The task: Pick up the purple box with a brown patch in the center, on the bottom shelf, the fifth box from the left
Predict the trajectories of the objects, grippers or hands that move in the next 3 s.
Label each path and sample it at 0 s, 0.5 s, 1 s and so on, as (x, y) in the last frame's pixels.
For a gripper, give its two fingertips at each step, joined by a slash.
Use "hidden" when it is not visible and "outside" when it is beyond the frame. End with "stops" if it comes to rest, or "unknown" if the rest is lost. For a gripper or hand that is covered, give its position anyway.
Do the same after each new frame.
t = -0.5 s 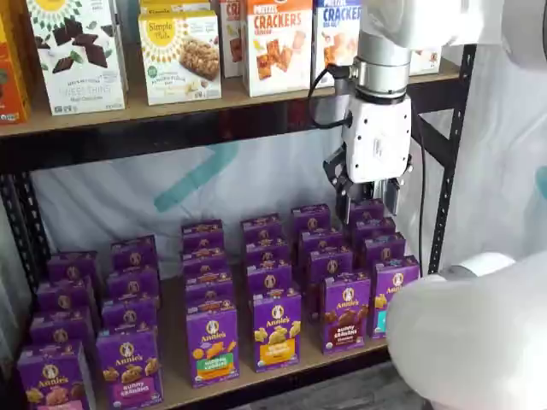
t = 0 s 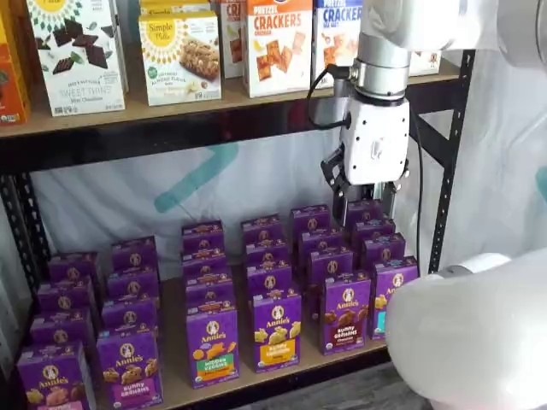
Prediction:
white robot gripper with black fingers: (342, 227)/(390, 219) (340, 245)/(385, 237) (337, 263)/(381, 255) (334, 282)/(375, 275) (331, 295)/(371, 287) (330, 295)/(369, 288) (328, 292)/(366, 285)

